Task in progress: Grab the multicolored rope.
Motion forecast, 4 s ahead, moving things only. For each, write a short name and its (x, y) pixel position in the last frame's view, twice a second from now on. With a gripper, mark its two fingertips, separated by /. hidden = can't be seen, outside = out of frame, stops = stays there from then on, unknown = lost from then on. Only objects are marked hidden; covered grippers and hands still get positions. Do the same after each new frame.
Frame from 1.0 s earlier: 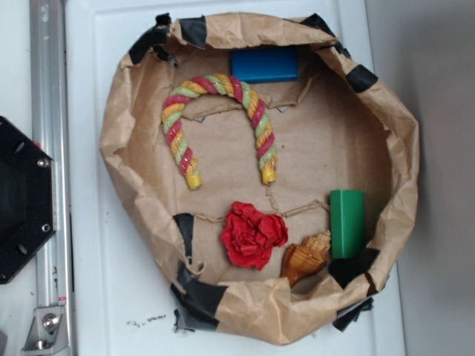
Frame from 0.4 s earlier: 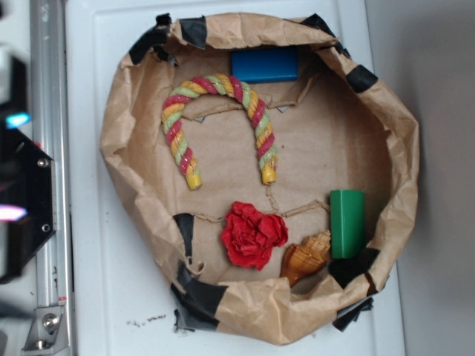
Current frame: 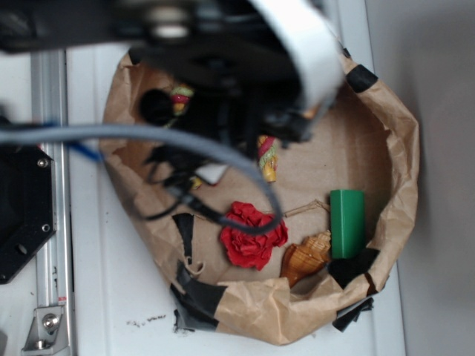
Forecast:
multicolored rope: (220, 122) (220, 122) (220, 122) (220, 122) (220, 122) (220, 122) (220, 121) (217, 119) (232, 130)
robot's right gripper: (262, 54)/(209, 150) (288, 118)/(222, 165) (302, 130)/(232, 150) (309, 121)/(243, 136) (308, 118)/(243, 136) (300, 128)/(239, 145) (282, 142)/(239, 151) (253, 131)/(222, 142) (272, 137)/(250, 163)

